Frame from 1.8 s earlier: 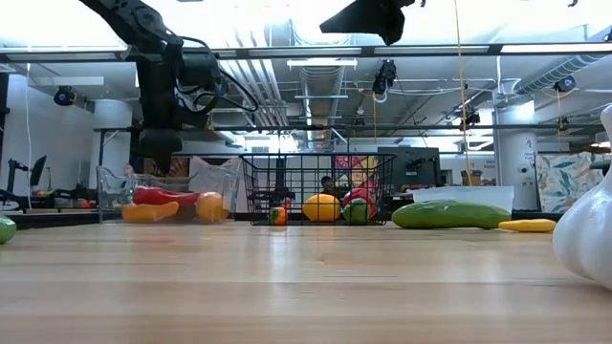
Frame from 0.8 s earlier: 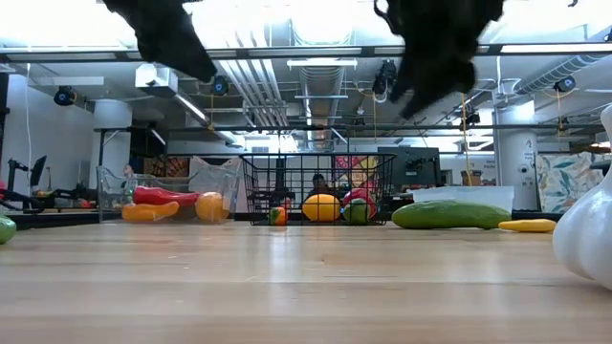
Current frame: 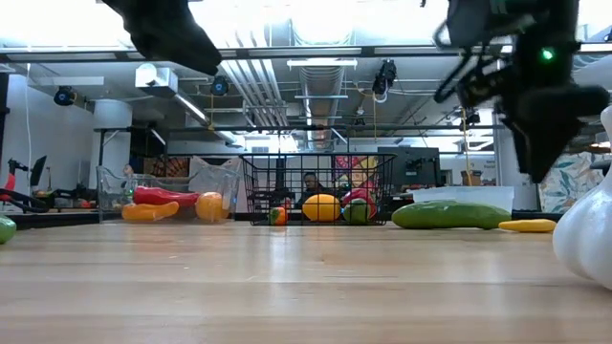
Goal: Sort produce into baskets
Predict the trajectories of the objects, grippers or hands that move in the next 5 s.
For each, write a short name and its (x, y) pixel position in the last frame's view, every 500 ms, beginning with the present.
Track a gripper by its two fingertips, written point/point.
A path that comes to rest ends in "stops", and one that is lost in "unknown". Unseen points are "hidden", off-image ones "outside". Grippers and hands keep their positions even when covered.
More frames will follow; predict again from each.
yellow baby corn: (529, 226) (529, 226) (529, 226) (529, 226) (529, 226) (529, 226) (494, 190) (455, 154) (432, 135) (437, 148) (450, 169)
robot's left gripper: (216, 71)/(219, 62) (217, 64)/(220, 54) (226, 59)/(229, 47) (227, 57)/(230, 46) stops
robot's right gripper: (541, 181)/(529, 173) (556, 188)/(543, 182) (557, 207)/(552, 200) (546, 223)/(545, 213) (539, 235)/(537, 226) (542, 232)/(542, 229) (518, 204)/(518, 205) (419, 116)/(420, 117) (420, 125)/(422, 125) (462, 180)/(463, 179) (455, 194)/(458, 193)

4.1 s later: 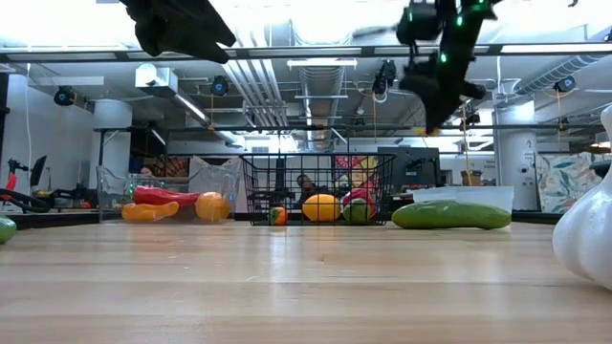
yellow baby corn: (427, 131) (440, 152) (452, 173) hidden hidden hidden hidden hidden hidden hidden hidden
robot's left gripper: (227, 58)/(232, 43) (227, 58)/(232, 43) (225, 59)/(231, 44) (204, 47)/(205, 22) (146, 48)/(132, 7) outside outside outside outside outside outside
robot's right gripper: (431, 135)/(432, 135) (462, 186)/(464, 186) (454, 193)/(459, 191) (444, 183)/(454, 180) (409, 128)/(417, 131) (390, 100)/(396, 107) (388, 98)/(394, 106) (388, 98)/(394, 106) (388, 98)/(395, 106) (388, 98)/(395, 106) (393, 106)/(399, 114)

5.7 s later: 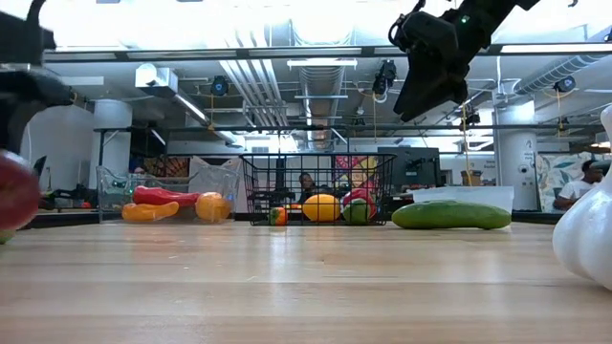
dark red round fruit: (8, 190) (117, 68) (169, 12) (190, 4) (203, 7) (212, 10) (223, 9) (233, 9) (238, 9) (244, 9) (258, 19)
robot's left gripper: outside (121, 78)/(83, 72) outside outside (205, 8)/outside (207, 11)/outside (210, 12)/outside (235, 1)/outside outside (235, 7)/outside (231, 32)/(235, 2)
robot's right gripper: (397, 113)/(403, 120) (387, 103)/(392, 112) (355, 39)/(355, 53) outside/(339, 14) outside/(289, 10) outside outside outside outside outside outside/(240, 9)

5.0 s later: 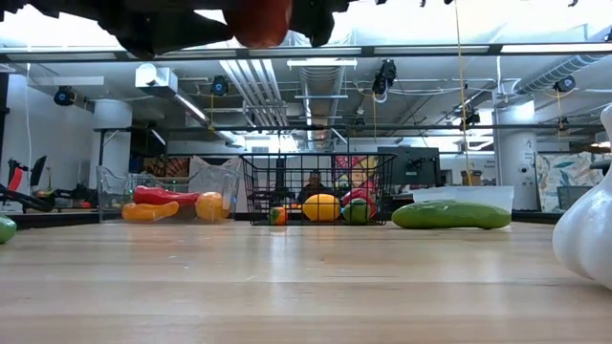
dark red round fruit: (258, 19) (295, 61) (317, 102) (326, 142) (306, 171) (287, 199) (278, 204) stops
robot's left gripper: (231, 32)/(235, 2) (229, 43)/(234, 15) (223, 67)/(229, 38) (224, 69)/(230, 38) (225, 72)/(233, 44) (224, 75)/(233, 45) (224, 75)/(232, 43) (223, 76)/(213, 12) (80, 139)/(58, 115) outside outside
robot's right gripper: outside/(240, 9) (273, 44)/(283, 67) (299, 95)/(311, 105) (310, 141)/(325, 145) (308, 149)/(325, 153) (305, 141)/(322, 146) (314, 121)/(327, 129) (324, 65)/(329, 85) (341, 59)/(339, 81) stops

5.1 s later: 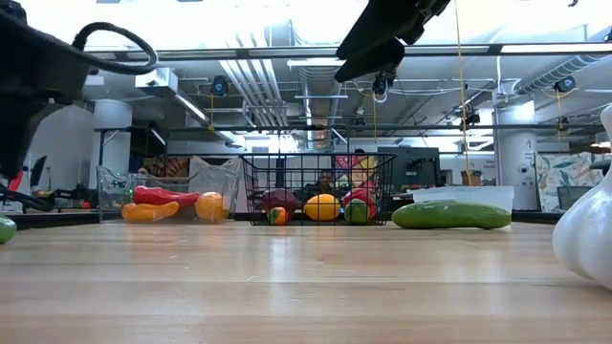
robot's left gripper: (4, 180)/outside (24, 176)/outside (35, 160)/outside (18, 196)/outside (11, 226)/outside (0, 233)/outside (102, 169)/(92, 172) outside outside outside outside
robot's right gripper: (339, 58)/(337, 79) (340, 60)/(338, 81) (343, 66)/(340, 86) (343, 65)/(340, 86) (343, 68)/(340, 88) (343, 75)/(340, 94) (342, 79)/(338, 100) outside/(308, 6) outside outside outside

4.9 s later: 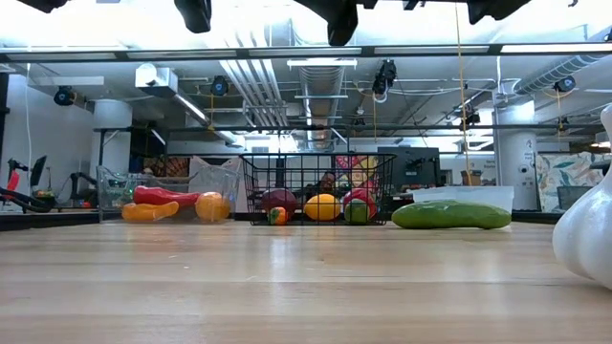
robot's left gripper: outside outside outside outside (272, 23)/outside (268, 40)/(273, 12) (267, 41)/(273, 14) (267, 42)/(273, 14) (248, 68)/(252, 32) (135, 117)/(144, 105) (6, 164)/(21, 175)
robot's right gripper: outside outside outside outside (320, 51)/(320, 51) (430, 147)/(430, 147) (462, 185)/(462, 185) (459, 188)/(463, 186) (429, 146)/(437, 146) (414, 120)/(421, 122) (408, 122)/(416, 125)

